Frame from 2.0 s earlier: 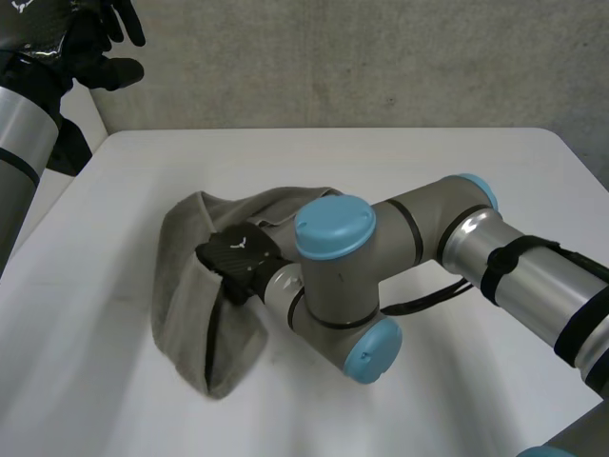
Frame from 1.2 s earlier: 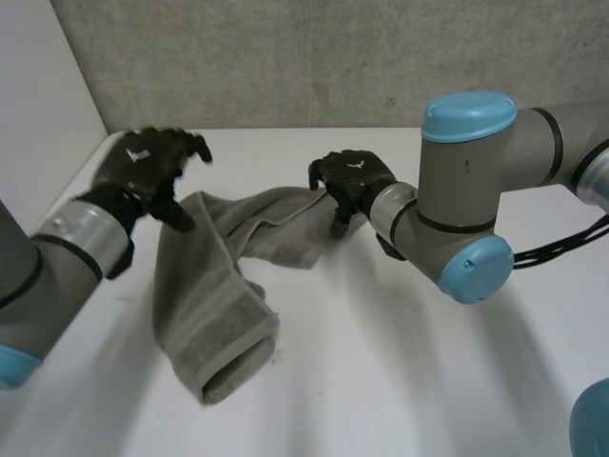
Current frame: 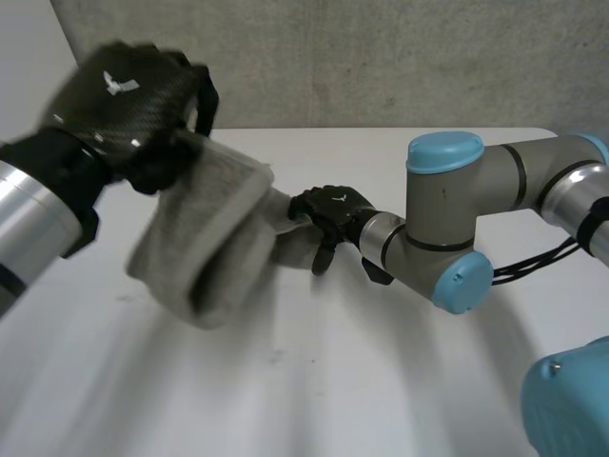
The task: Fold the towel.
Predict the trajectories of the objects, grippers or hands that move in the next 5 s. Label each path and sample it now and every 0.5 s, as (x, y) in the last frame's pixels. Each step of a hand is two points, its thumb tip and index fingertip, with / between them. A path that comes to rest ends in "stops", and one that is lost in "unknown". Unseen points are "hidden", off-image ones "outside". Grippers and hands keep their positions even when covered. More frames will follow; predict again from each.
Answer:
gray towel: (233, 228) (171, 202) (198, 249) (205, 221) (275, 207) (349, 263) (309, 114) (302, 94) (344, 271) (350, 302) (348, 296)
left robot hand: (193, 149)/(202, 136) (125, 99)/(132, 83) (120, 107)/(128, 89) (95, 89)/(104, 75) (93, 124)/(104, 119) (173, 209)/(186, 205) outside outside (199, 189)/(207, 181) (199, 147)/(212, 139) (200, 94)/(217, 86)
right robot hand: (318, 271)/(292, 216) (310, 268)/(289, 234) (286, 259)/(265, 220) (295, 229)/(278, 210) (391, 143)/(374, 123) (422, 228)/(396, 204) (417, 108)/(398, 84) (410, 128)/(391, 104) (400, 356)/(370, 337) (376, 360)/(351, 321) (349, 307)/(332, 242)

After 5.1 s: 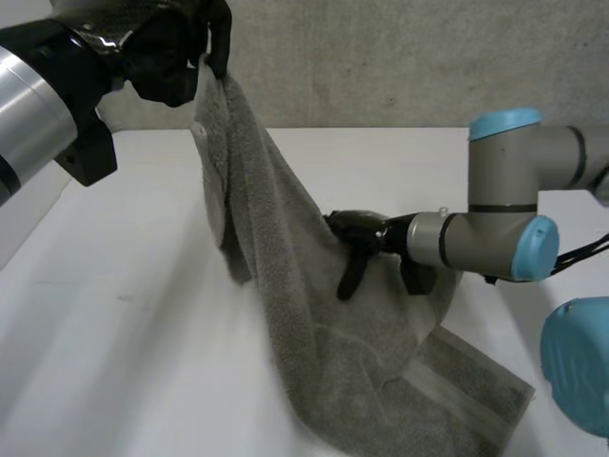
gray towel: (347, 295) (354, 267) (378, 302) (364, 180) (350, 160) (349, 227) (344, 241) (343, 243) (343, 243) (338, 250) (333, 259)
left robot hand: (200, 84)/(218, 75) (194, 147)/(205, 136) (212, 241)/(223, 229) outside (220, 229)/(233, 218) (203, 269)/(236, 221) (193, 268)/(229, 195) (219, 262)/(245, 189) (262, 284)/(282, 212) (243, 287)/(265, 224) (209, 285)/(235, 234)
right robot hand: (344, 296)/(328, 227) (420, 193)/(397, 151) (466, 271)/(429, 236) outside (416, 273)/(391, 248) (415, 292)/(383, 259) (415, 303)/(378, 264) (415, 302)/(378, 263) (415, 303)/(378, 263) (427, 310)/(385, 270) (442, 319)/(394, 280)

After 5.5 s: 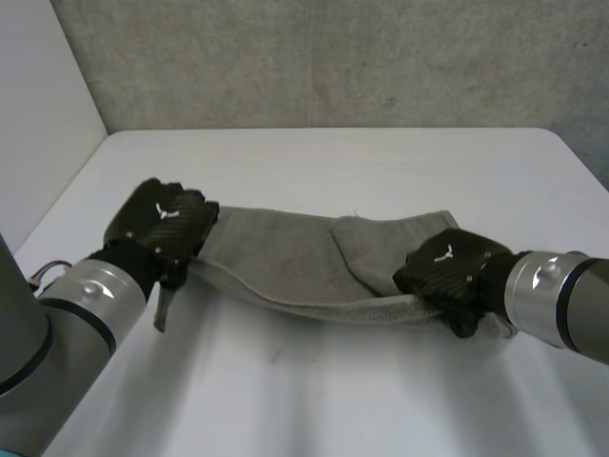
gray towel: (328, 268) (341, 244) (317, 91) (327, 220) (311, 226) (294, 232) (289, 230) (290, 231) (291, 235) stops
left robot hand: (175, 284)/(206, 243) (199, 288)/(226, 258) outside (197, 260)/(218, 226) (177, 229)/(198, 186) (156, 198)/(178, 146) (147, 181)/(168, 129) (148, 186)/(170, 134) (149, 190)/(171, 139) stops
right robot hand: (457, 328)/(403, 289) (438, 335)/(393, 310) outside (407, 292)/(375, 261) (402, 311)/(373, 273) (396, 330)/(371, 285) (371, 333)/(348, 293) (374, 314)/(357, 285) (458, 320)/(430, 280) (453, 316)/(427, 278) (447, 313)/(424, 275)

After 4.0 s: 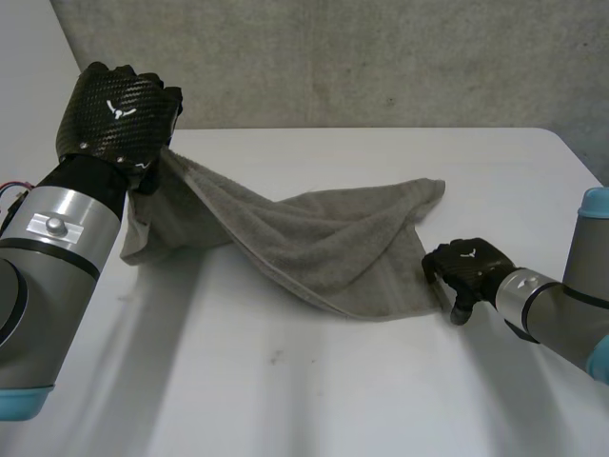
gray towel: (291, 235) (291, 236) (291, 238) (288, 235) (300, 226) (329, 244) (340, 257) (337, 114) (336, 204) (353, 270) (359, 272)
left robot hand: (149, 190)/(171, 139) (149, 192)/(172, 141) (149, 194)/(172, 142) (149, 195)/(172, 143) (145, 205)/(168, 157) (142, 242)/(166, 203) (147, 285)/(173, 254) outside (180, 219)/(200, 188) (154, 277)/(190, 240) (206, 241)/(230, 213)
right robot hand: (458, 320)/(430, 280) (453, 316)/(427, 278) (447, 313)/(424, 275) (440, 289)/(421, 262) (486, 215)/(470, 190) (560, 193)/(539, 167) (557, 298)/(525, 272) outside (500, 231)/(480, 209) (573, 291)/(540, 263) (534, 256)/(507, 228)

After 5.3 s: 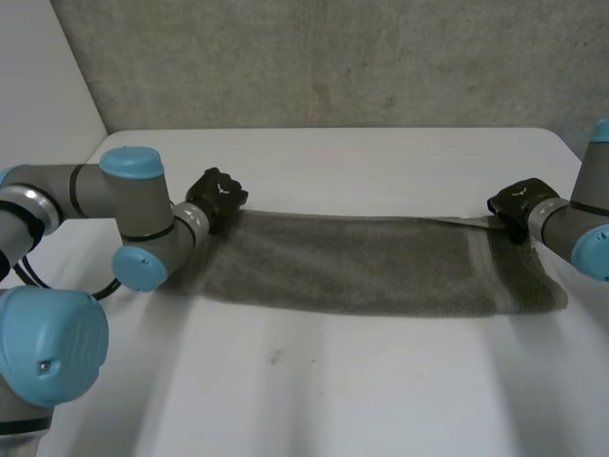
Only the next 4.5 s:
gray towel: (357, 265) (357, 265) (357, 265) (376, 268) (442, 282) (403, 277) (393, 284) (384, 290) (364, 293) (341, 294)
left robot hand: (219, 228)/(240, 204) (202, 216)/(233, 161) (188, 228)/(222, 151) (181, 270)/(207, 182) (181, 273)/(207, 184) (183, 265)/(206, 172) (186, 269)/(209, 177) (188, 274)/(213, 182) (203, 252)/(227, 153) (222, 223)/(245, 116)
right robot hand: (518, 240)/(494, 213) (532, 233)/(499, 178) (539, 260)/(505, 198) (535, 321)/(509, 281) outside (431, 245)/(397, 203) (458, 280)/(428, 242) (486, 316)/(459, 282) (447, 297)/(416, 239) (393, 265)/(355, 175)

